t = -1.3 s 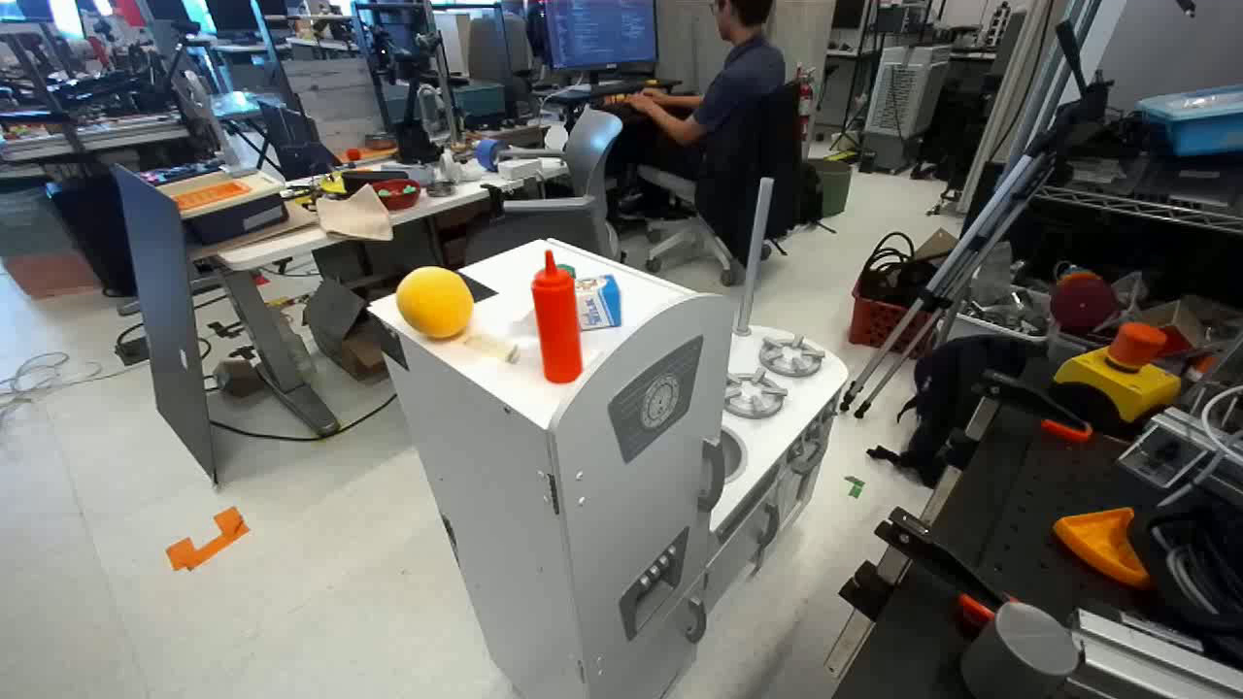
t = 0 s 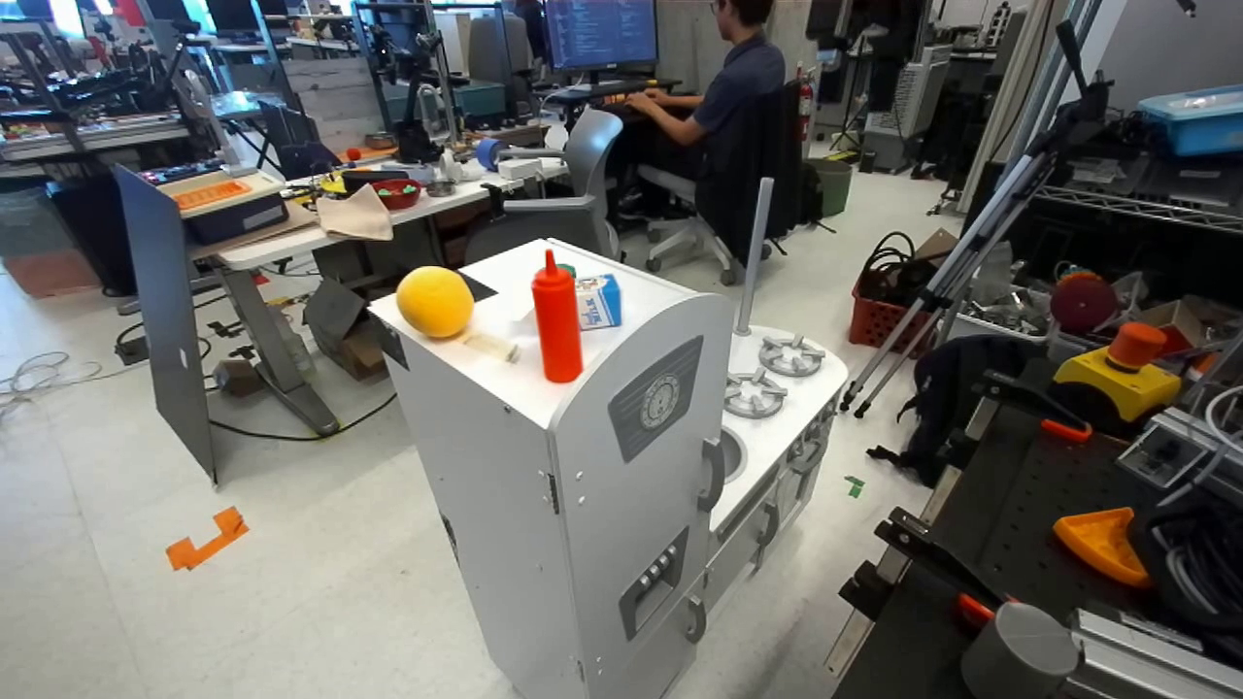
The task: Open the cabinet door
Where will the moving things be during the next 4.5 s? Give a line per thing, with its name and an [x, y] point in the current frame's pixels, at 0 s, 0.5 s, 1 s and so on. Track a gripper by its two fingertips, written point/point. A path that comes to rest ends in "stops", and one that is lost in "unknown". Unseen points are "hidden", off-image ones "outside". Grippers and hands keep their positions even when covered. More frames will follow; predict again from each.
gray toy fridge door: [647, 483] [647, 483] [647, 483] [647, 483] [650, 485] [672, 507] [703, 559] [707, 596] stops
gripper: [879, 114]/[832, 108] [832, 201]/[776, 208] [797, 248]/[738, 260] [776, 268]/[716, 285] [777, 291]/[717, 314] [811, 333]/[759, 369] [892, 384]/[857, 441] [882, 343]/[856, 403] [878, 269]/[849, 330] unknown

